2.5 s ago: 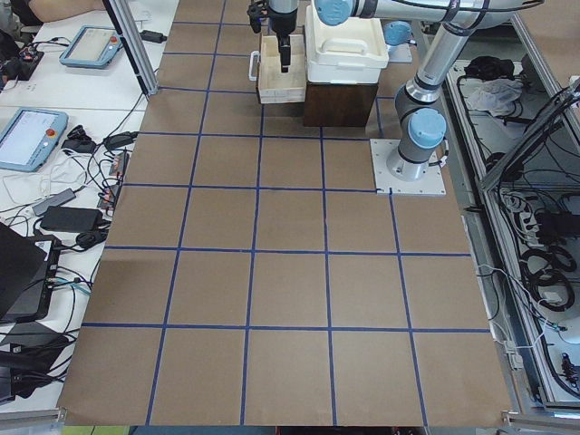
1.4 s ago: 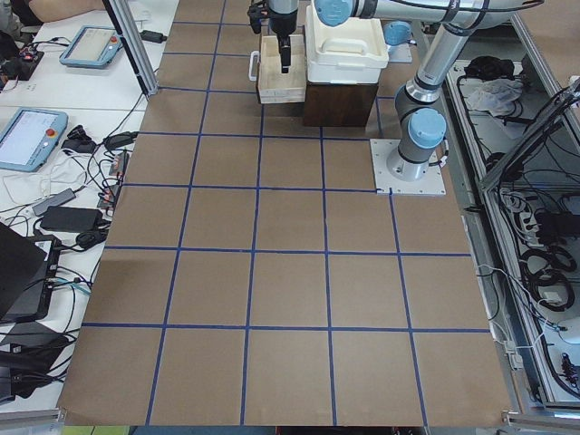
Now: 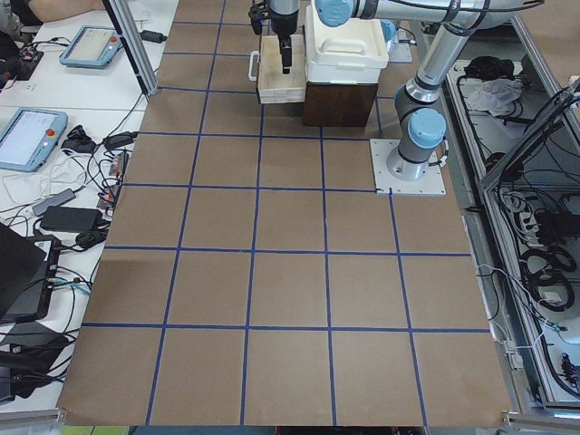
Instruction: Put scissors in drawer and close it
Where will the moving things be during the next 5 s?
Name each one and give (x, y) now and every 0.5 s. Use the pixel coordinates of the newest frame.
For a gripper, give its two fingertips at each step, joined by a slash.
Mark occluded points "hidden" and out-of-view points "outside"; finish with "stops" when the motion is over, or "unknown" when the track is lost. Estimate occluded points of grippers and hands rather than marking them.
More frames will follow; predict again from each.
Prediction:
robot's right gripper: outside outside outside (256, 4)/(269, 4) (259, 11)/(271, 10) (257, 10)/(270, 10) (259, 12)/(266, 11) (258, 12)/(263, 12) (253, 4)/(259, 4) stops

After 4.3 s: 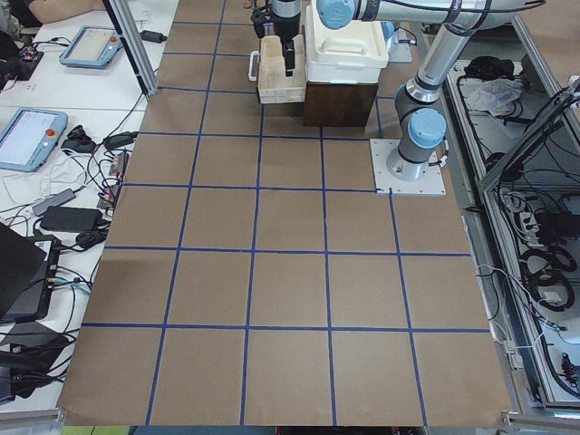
orange-handled scissors: (251, 4) (253, 7) (257, 15) (264, 35) (271, 55) (274, 61) (277, 67) (280, 70) (282, 73) stops
robot's right gripper: (251, 1)/(258, 1) outside (258, 14)/(265, 14) (264, 37)/(272, 38) (270, 56)/(277, 56) (274, 61)/(281, 62) (277, 66)/(285, 66) (281, 69)/(288, 70) (283, 73)/(290, 73) stops

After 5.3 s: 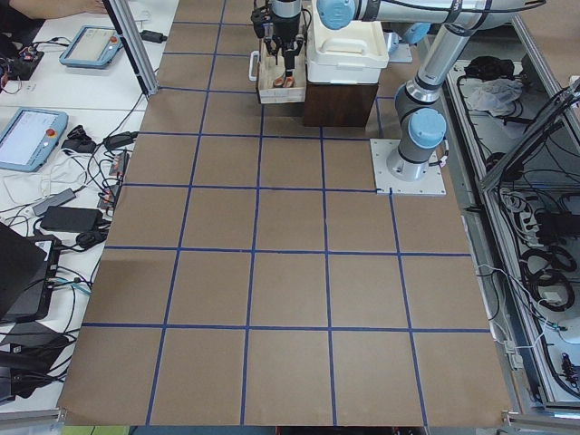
robot's left gripper: (289, 77)/(285, 58) (288, 78)/(285, 59) (287, 80)/(284, 61) (285, 81)/(282, 62) (283, 82)/(280, 63) (269, 83)/(266, 64) (249, 83)/(249, 64) (230, 81)/(233, 64) (227, 81)/(230, 65) (231, 83)/(230, 68) (238, 85)/(235, 71)
robot's right gripper: (279, 66)/(291, 66) (267, 48)/(279, 49) (258, 14)/(271, 15) outside outside outside outside outside outside stops

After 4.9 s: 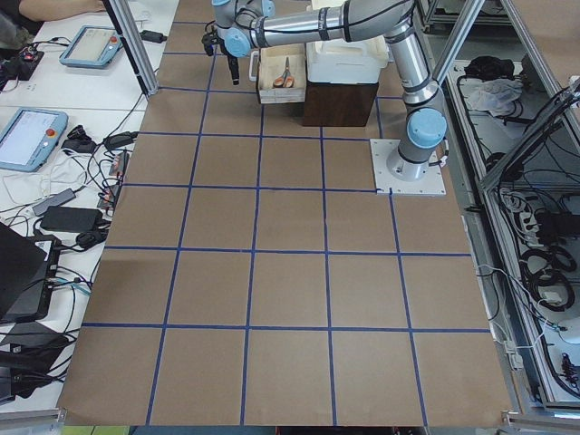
orange-handled scissors: (285, 76) (285, 76) (285, 76) (288, 76) (291, 76) (295, 76) (300, 76) (304, 75) hidden hidden hidden
wooden drawer with white handle: (282, 69) (282, 69) (283, 69) (286, 69) (289, 69) (293, 69) (298, 69) (304, 69) (308, 69) (311, 68) (314, 68)
robot's left gripper: (236, 85)/(233, 70) (244, 87)/(240, 73) (251, 87)/(247, 73) (255, 87)/(251, 73) (258, 86)/(254, 73) (265, 84)/(260, 72) (272, 86)/(268, 74) (277, 87)/(272, 75) (283, 87)/(278, 76) (287, 86)/(282, 76) (290, 86)/(285, 77)

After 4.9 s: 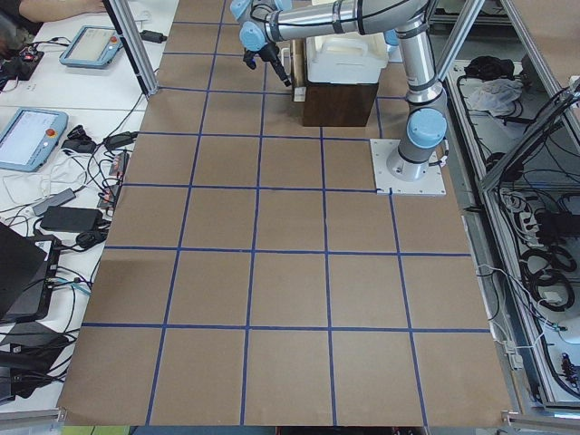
wooden drawer with white handle: (314, 68) (314, 68) (314, 68) (318, 68) (322, 68) stops
robot's left gripper: (289, 86)/(284, 76) (287, 86)/(282, 76) (282, 85)/(277, 74) (288, 83)/(283, 73) (294, 83)/(289, 73) (298, 83)/(293, 73) (299, 83)/(294, 74) (299, 83)/(293, 74) (300, 83)/(295, 74) (301, 83)/(296, 75) (296, 84)/(290, 75)

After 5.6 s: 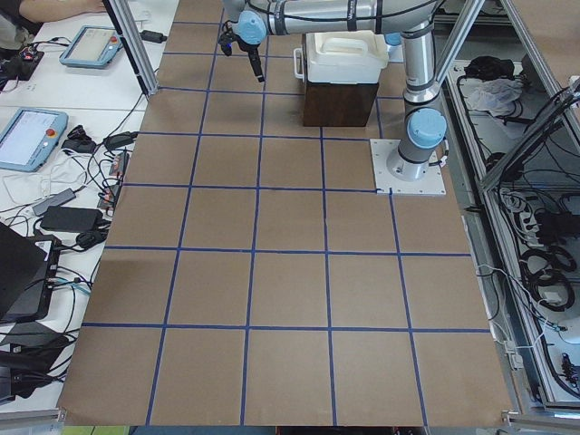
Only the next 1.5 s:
robot's left gripper: (263, 82)/(259, 68) (244, 81)/(244, 63) (254, 75)/(254, 57) (261, 79)/(262, 60)

